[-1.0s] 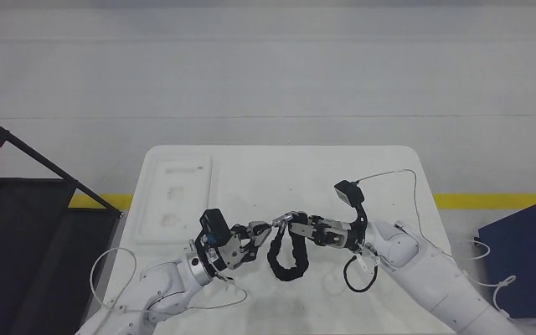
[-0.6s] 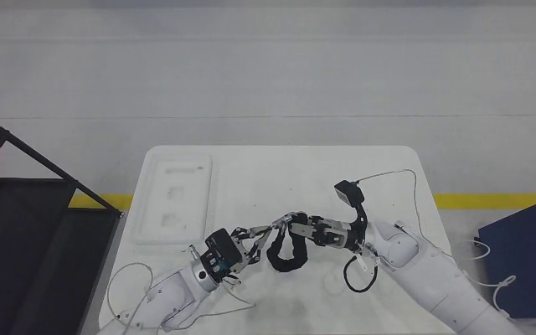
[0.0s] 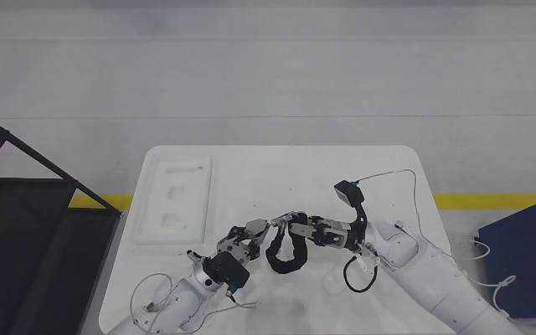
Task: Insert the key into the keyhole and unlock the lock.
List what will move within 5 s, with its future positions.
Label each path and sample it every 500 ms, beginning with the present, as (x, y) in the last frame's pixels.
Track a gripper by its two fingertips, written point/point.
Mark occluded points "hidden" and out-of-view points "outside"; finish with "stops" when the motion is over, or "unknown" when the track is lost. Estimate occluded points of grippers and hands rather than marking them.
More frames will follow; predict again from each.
black sleeved chain lock: (287, 242) (290, 243) (295, 243) (295, 239) (296, 234) (296, 229) (291, 229) (287, 229) (282, 230) (279, 234) (274, 237)
small silver key: (267, 225) (269, 230) (270, 231) (272, 223) (274, 215) (276, 208) (270, 208) (264, 209) (260, 209) (262, 206) (265, 204)
robot's left gripper: (268, 221)/(269, 221) (276, 228)/(277, 228) (275, 226)/(275, 226) (253, 206)/(284, 229) (239, 199)/(284, 232) (221, 185)/(263, 221) (244, 208)/(271, 247) (257, 215)/(282, 257) (270, 225)/(282, 247) (276, 239)/(276, 240) (261, 251)/(262, 252)
robot's right gripper: (289, 225)/(288, 225) (289, 225)/(288, 225) (289, 225)/(288, 225) (289, 225)/(288, 225) (289, 225)/(288, 225) (302, 204)/(302, 204) (296, 200)/(295, 200) (282, 206)/(282, 206) (282, 207)/(282, 207) (285, 203)/(284, 203) (282, 201)/(283, 201)

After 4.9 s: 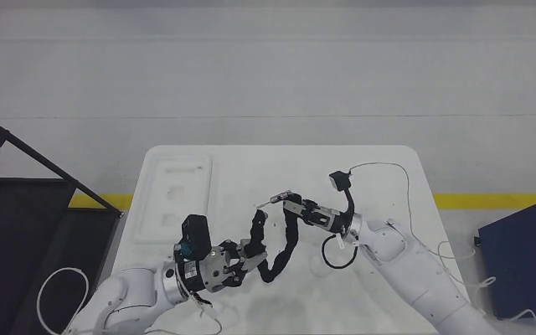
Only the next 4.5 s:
black sleeved chain lock: (277, 237) (265, 235) (273, 243) (281, 250) (284, 250) (283, 246) (279, 244) stops
small silver key: (264, 204) (271, 198) (287, 206) (299, 212) (301, 213) (296, 211) (288, 207) (282, 199) (279, 199) (277, 199)
robot's left gripper: (267, 249)/(268, 250) (243, 247)/(244, 248) (237, 249)/(238, 249) (255, 257)/(256, 257) (262, 245)/(263, 246) (249, 223)/(276, 254) (246, 218)/(273, 254) (207, 210)/(226, 231) stops
robot's right gripper: (283, 202)/(283, 202) (288, 197)/(288, 197) (299, 198)/(300, 198) (309, 213)/(309, 212) (310, 212)/(311, 212) (309, 211)/(309, 211) (298, 205)/(298, 205) (293, 198)/(293, 198) (293, 202)/(307, 202) (309, 199)/(338, 198)

